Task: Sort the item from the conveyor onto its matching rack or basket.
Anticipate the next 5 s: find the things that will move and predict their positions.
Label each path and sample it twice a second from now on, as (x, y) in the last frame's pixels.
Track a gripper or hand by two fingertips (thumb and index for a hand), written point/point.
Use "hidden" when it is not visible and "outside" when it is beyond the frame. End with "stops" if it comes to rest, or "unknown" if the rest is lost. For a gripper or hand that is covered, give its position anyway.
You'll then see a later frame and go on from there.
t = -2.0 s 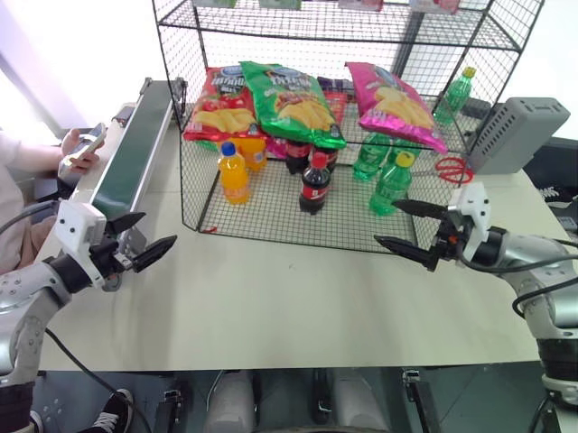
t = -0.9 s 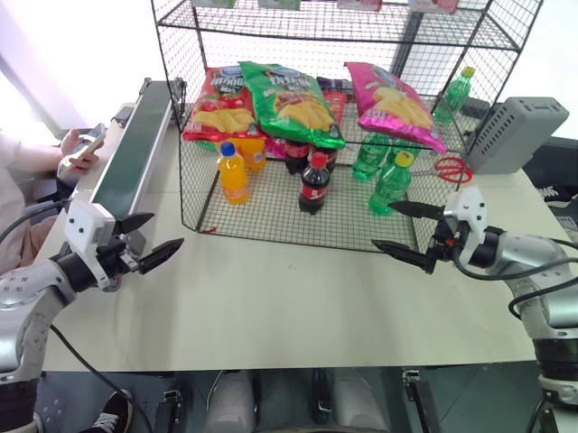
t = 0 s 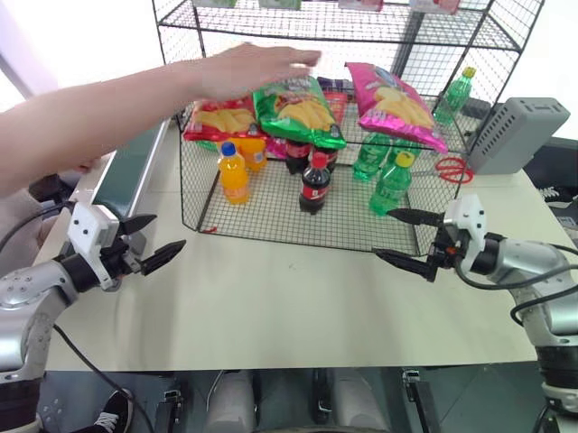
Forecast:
pink chip bag: (394, 104) (396, 106) (299, 97) (97, 91) (139, 52) (154, 82) (148, 105) (134, 127) (122, 156) (107, 188) (85, 232)
left gripper: (158, 215)/(187, 240) (163, 212)/(191, 236) (165, 210)/(193, 235) (164, 219)/(191, 246) (160, 220)/(187, 247) (153, 219)/(182, 244) (142, 224)/(172, 250) (107, 232)/(142, 265) (60, 247)/(98, 285) (33, 262)/(69, 298) (35, 264)/(71, 300)
right gripper: (386, 212)/(371, 249) (391, 215)/(377, 253) (394, 210)/(378, 248) (387, 208)/(372, 246) (376, 206)/(362, 244) (369, 204)/(356, 242) (355, 206)/(344, 244) (327, 213)/(319, 251) (297, 221)/(292, 261) (285, 228)/(283, 271) (285, 226)/(283, 269)
hand on the right: (282, 57)/(320, 52) (363, 75)/(387, 66) (316, 32)/(340, 46) (75, 28)/(96, 39) (119, 39)/(119, 48) (161, 78)/(168, 84) (163, 82)/(175, 88) outside outside outside outside

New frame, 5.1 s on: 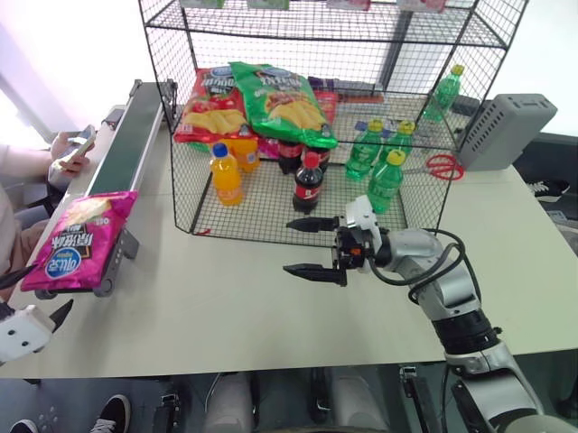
pink chip bag: (80, 241) (68, 264) (116, 249) (177, 231) (230, 213) (249, 207) (264, 215) (311, 196) (443, 89) (417, 92) (397, 89)
left gripper: (37, 264)/(73, 300) (61, 283)/(66, 290) (107, 251)/(107, 256) (159, 209)/(156, 213) (198, 171)/(193, 175) (212, 159)/(207, 164) (218, 167)/(211, 168) (212, 184)/(199, 173) (235, 193)/(221, 173) (249, 207)/(233, 183) (262, 220)/(243, 193)
right gripper: (285, 225)/(283, 268) (288, 223)/(284, 266) (296, 221)/(295, 259) (304, 220)/(305, 252) (314, 218)/(318, 245) (325, 223)/(325, 244) (318, 241)/(315, 255) (344, 232)/(340, 235) (443, 144)/(440, 147) (440, 126)/(437, 124) (438, 107)/(435, 102)

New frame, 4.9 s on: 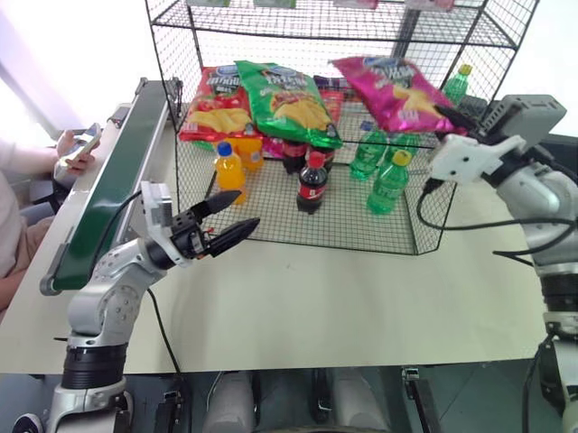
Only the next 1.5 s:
pink chip bag: (396, 94) (402, 69) (387, 103) (390, 109)
right gripper: (438, 111)/(434, 106) (440, 89)/(438, 84) (408, 141)/(439, 82) (393, 157)/(421, 103)

